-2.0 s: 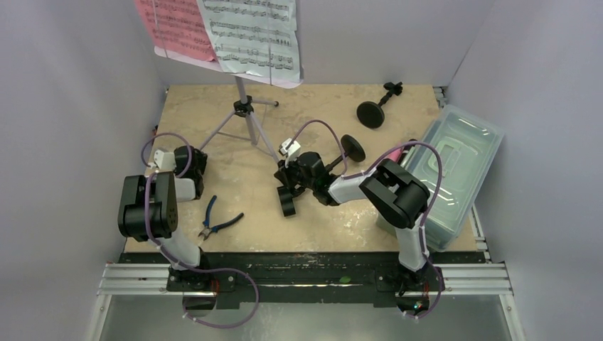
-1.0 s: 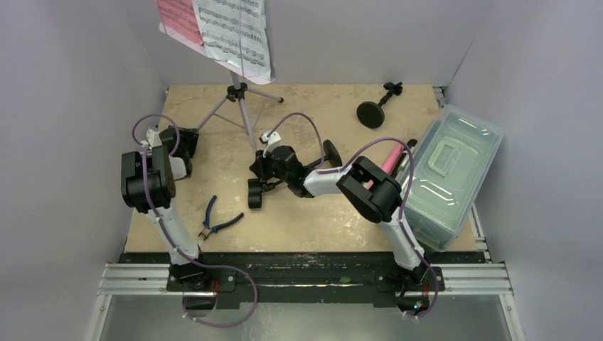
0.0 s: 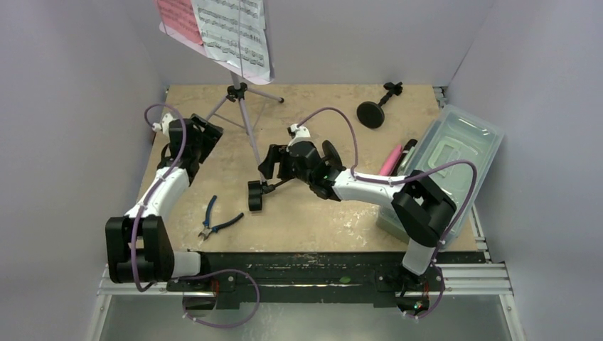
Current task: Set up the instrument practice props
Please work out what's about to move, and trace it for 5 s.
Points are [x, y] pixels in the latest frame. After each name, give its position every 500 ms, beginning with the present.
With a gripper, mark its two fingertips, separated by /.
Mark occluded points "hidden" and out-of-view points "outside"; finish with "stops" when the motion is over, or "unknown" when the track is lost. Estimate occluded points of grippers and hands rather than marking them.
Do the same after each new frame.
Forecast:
black mic stand with ring clip: [297, 174] [297, 174] [297, 174] [302, 185] [302, 186] [298, 185] [299, 184] [298, 185] [298, 184] [304, 182] [308, 188]
robot's left gripper: [209, 145]/[220, 129] [209, 134]/[229, 124] [223, 122]/[242, 119] [233, 126]/[250, 125] [251, 142]/[265, 144] [271, 162]/[281, 170] [287, 177]/[294, 204] [328, 198]/[323, 232] [329, 195]/[326, 220] [319, 183]/[322, 203] [308, 174]/[317, 190]
robot's right gripper: [260, 166]/[279, 165] [286, 178]/[302, 188] [288, 170]/[297, 178] [295, 182]/[299, 186] [298, 187]/[301, 190] [283, 188]/[285, 192] [285, 186]/[287, 190] [286, 186]/[287, 190] [286, 185]/[287, 189] [288, 178]/[296, 189] [327, 148]/[354, 153]

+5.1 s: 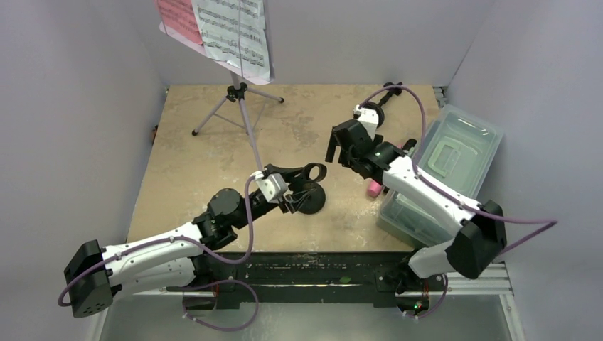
pink microphone: [386, 169] [386, 169] [386, 169] [386, 169] [378, 165] [366, 151] [356, 120] [328, 129] [318, 142] [319, 145] [296, 119]
robot's left gripper: [306, 172]/[316, 187] [303, 166]/[314, 178] [300, 162]/[314, 174] [287, 158]/[311, 177] [283, 154]/[309, 172] [284, 147]/[310, 165] [289, 115]/[318, 135] [300, 124]/[314, 163] [323, 130]/[319, 152] [327, 131]/[326, 138] [299, 110]/[308, 122]
robot's right gripper: [333, 152]/[361, 158] [359, 157]/[382, 168] [371, 160]/[391, 170] [370, 167]/[388, 177] [369, 168]/[378, 172] [355, 155]/[364, 159] [349, 133]/[358, 132] [329, 146]/[333, 143] [321, 156]/[324, 155] [324, 152]/[332, 149] [365, 115]/[380, 99]

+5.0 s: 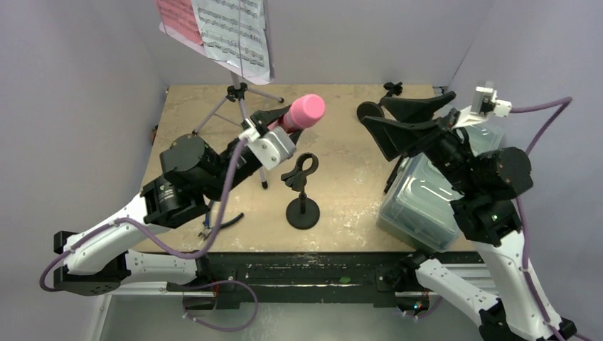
pink microphone: [294, 117] [293, 122] [307, 137] [311, 130] [306, 126] [302, 131] [300, 140] [299, 148] [302, 151] [303, 157] [305, 163]
robot's left gripper: [299, 110]/[307, 121] [304, 126]/[313, 136] [316, 146]/[323, 157] [305, 135]/[326, 164] [227, 146]/[255, 168] [257, 170]/[283, 188] [276, 183]/[297, 205] [285, 174]/[309, 195] [299, 178]/[305, 183] [299, 178]/[308, 187] [296, 175]/[311, 189]
robot's right gripper: [362, 115]/[377, 98] [304, 122]/[313, 96] [300, 123]/[305, 98] [296, 116]/[301, 100] [288, 104]/[297, 88] [273, 125]/[283, 108] [272, 140]/[282, 123] [272, 139]/[282, 123] [274, 143]/[283, 126] [281, 155]/[291, 140] [279, 159]/[302, 131]

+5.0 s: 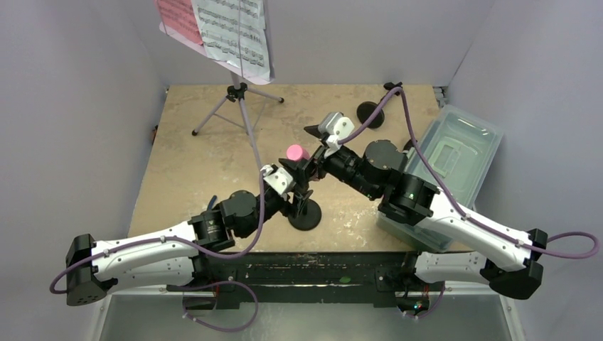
black mic stand with ring clip: [304, 195] [281, 193] [255, 186] [215, 159] [197, 146] stops
black mic stand with spring clamp: [378, 106] [378, 106] [378, 106] [378, 106] [378, 106] [378, 106] [378, 106] [378, 106] [378, 106] [367, 114] [342, 126]
pink microphone: [305, 163] [285, 150] [257, 133] [197, 101] [170, 88] [179, 97] [182, 101] stops
robot's left gripper: [296, 175]/[311, 189] [291, 169]/[304, 178] [248, 154]/[265, 159] [174, 121]/[192, 116] [173, 114]/[187, 106] [171, 114]/[197, 100] [174, 123]/[203, 108] [206, 134]/[233, 128] [257, 155]/[276, 162] [263, 157]/[281, 163] [261, 160]/[280, 165]
robot's right gripper: [279, 159]/[303, 130] [303, 144]/[331, 122] [307, 143]/[337, 123] [308, 144]/[338, 125] [311, 147]/[341, 128] [312, 149]/[342, 130] [313, 130]/[344, 123] [344, 97]/[370, 98] [367, 104]/[386, 100] [356, 104]/[358, 104] [326, 160]/[327, 160]

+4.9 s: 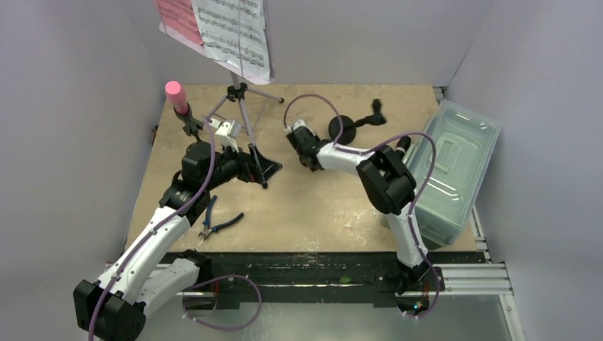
black mic stand with spring clamp: [355, 123] [339, 122] [334, 117] [329, 113] [324, 113] [312, 151] [292, 197] [292, 202] stops
robot's left gripper: [262, 159]/[280, 165] [260, 162]/[279, 167] [260, 163]/[280, 167] [257, 166]/[277, 170] [254, 169]/[275, 174] [260, 164]/[278, 173] [273, 171]/[285, 194] [287, 177]/[294, 201] [285, 178]/[290, 191] [281, 171]/[290, 190] [280, 169]/[291, 188]
robot's right gripper: [328, 150]/[328, 150] [319, 168]/[326, 163] [300, 160]/[321, 151] [331, 107]/[354, 110] [326, 102]/[328, 102] [308, 155]/[309, 152] [289, 196]/[289, 191] [287, 202]/[287, 197] [288, 208]/[290, 179] [325, 164]/[351, 155] [356, 140]/[375, 152]

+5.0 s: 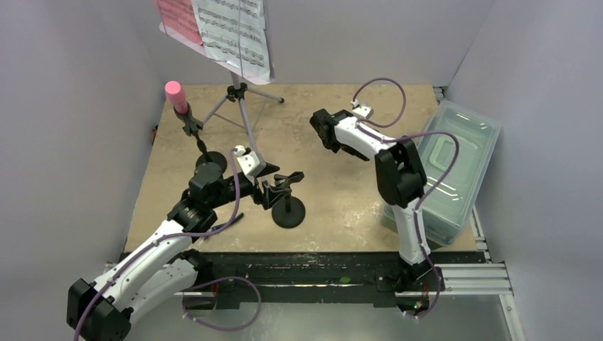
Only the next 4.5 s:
black microphone: hidden [395, 163] [395, 163] [384, 156] [365, 152] [339, 152] [314, 152] [316, 152] [319, 152] [323, 151]
robot's left gripper: [280, 170]/[291, 188] [282, 173]/[293, 194] [282, 173]/[293, 194] [281, 174]/[293, 195] [285, 172]/[298, 195] [280, 168]/[295, 191] [291, 144]/[305, 155] [311, 148]/[311, 156] [327, 162]/[328, 168] [331, 158]/[333, 163]
robot's right gripper: [357, 141]/[376, 152] [378, 153]/[397, 163] [377, 153]/[396, 163] [372, 155]/[384, 162] [360, 155]/[367, 158] [340, 139]/[347, 139] [315, 173]/[317, 166] [322, 179]/[324, 171] stops

